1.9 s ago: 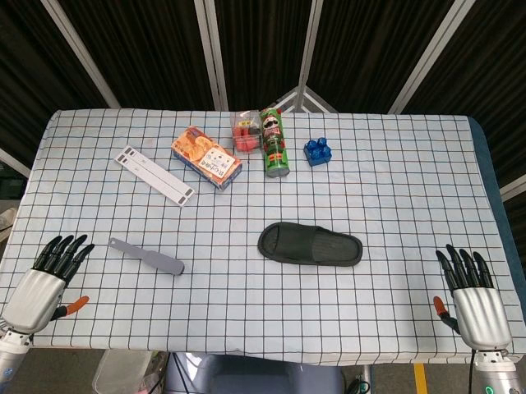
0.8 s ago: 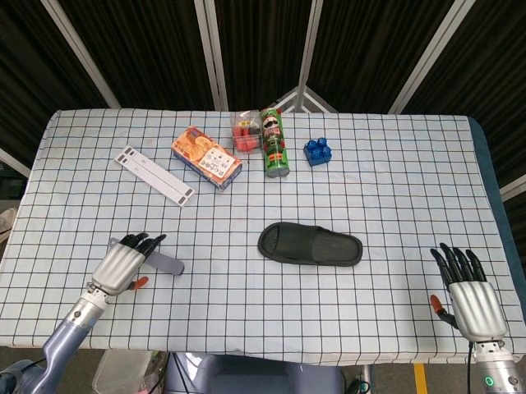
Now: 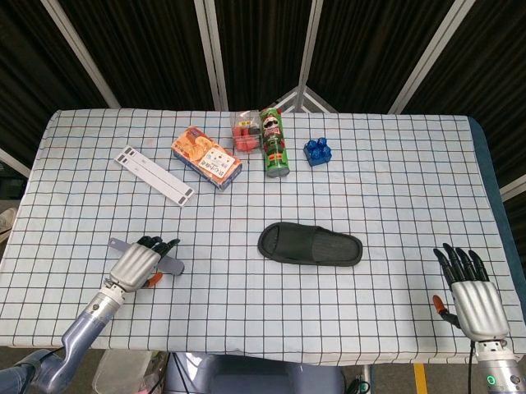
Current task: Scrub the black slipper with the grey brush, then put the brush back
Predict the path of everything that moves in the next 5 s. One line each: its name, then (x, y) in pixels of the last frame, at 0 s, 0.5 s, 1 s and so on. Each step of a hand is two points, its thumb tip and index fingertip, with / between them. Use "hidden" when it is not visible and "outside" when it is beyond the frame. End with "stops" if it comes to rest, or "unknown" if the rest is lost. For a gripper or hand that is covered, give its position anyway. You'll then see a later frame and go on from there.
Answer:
grey brush: (148, 257) (148, 257) (147, 260) (144, 256) (147, 247) (173, 230) (199, 217) (219, 216) (249, 222) (268, 225) (263, 225)
left robot hand: (161, 273)/(178, 240) (163, 273)/(180, 242) (165, 272)/(179, 246) (163, 265)/(173, 246) (167, 255)/(175, 238) (193, 239)/(201, 221) (219, 227)/(226, 209) (238, 226)/(246, 209) (268, 234)/(277, 216) (288, 236)/(296, 219) (283, 236)/(291, 219)
right robot hand: (436, 296)/(435, 250) (435, 297)/(434, 250) (436, 298)/(436, 250) (435, 299)/(434, 251) (424, 293)/(421, 247) (375, 281)/(359, 248) (325, 281)/(299, 253) (304, 284)/(276, 257) (302, 284)/(277, 259) (297, 292)/(271, 269) (294, 295)/(267, 272)

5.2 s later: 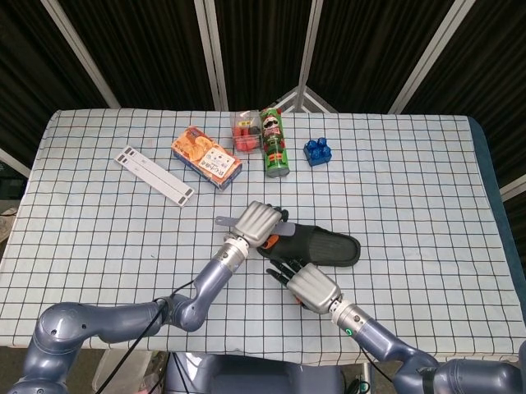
grey brush: (256, 225) (246, 223) (255, 223) (268, 224) (260, 224) (253, 229) (254, 235) (227, 229) (168, 255) (140, 257) (137, 263)
left robot hand: (277, 236)/(285, 219) (267, 233)/(275, 217) (276, 234)/(284, 217) (287, 235)/(296, 218) (279, 236)/(288, 220) (272, 240)/(280, 222) (273, 246)/(279, 224) (247, 241)/(257, 223) (189, 267)/(200, 250) (161, 268)/(173, 246) (156, 276)/(173, 238)
right robot hand: (294, 295)/(267, 271) (298, 291)/(270, 266) (299, 290)/(273, 265) (297, 291)/(272, 267) (297, 291)/(271, 268) (302, 289)/(277, 264) (311, 286)/(285, 259) (328, 282)/(307, 254) (381, 262)/(365, 223) (408, 269)/(397, 232) (414, 273)/(403, 236)

